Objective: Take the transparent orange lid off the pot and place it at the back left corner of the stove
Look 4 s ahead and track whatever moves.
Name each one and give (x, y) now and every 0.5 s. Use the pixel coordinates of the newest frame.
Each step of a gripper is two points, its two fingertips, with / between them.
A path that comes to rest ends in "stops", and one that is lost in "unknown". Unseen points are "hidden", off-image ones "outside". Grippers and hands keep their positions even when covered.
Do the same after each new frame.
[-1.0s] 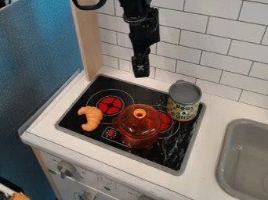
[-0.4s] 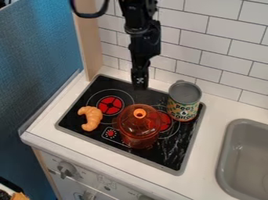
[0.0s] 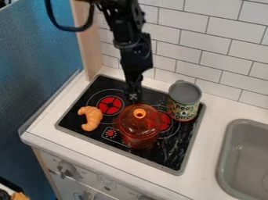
transparent orange lid: (139, 119) (139, 119) (139, 119) (137, 121) (128, 104) (112, 82) (105, 77) (107, 84) (108, 83)
black robot gripper: (134, 104)/(135, 89) (138, 113)/(138, 98) (143, 121)/(141, 106) (142, 125)/(140, 113) (132, 104)/(131, 96) (117, 81)/(115, 73) (112, 75)/(111, 68) (113, 82)/(111, 75) (114, 84)/(112, 72)

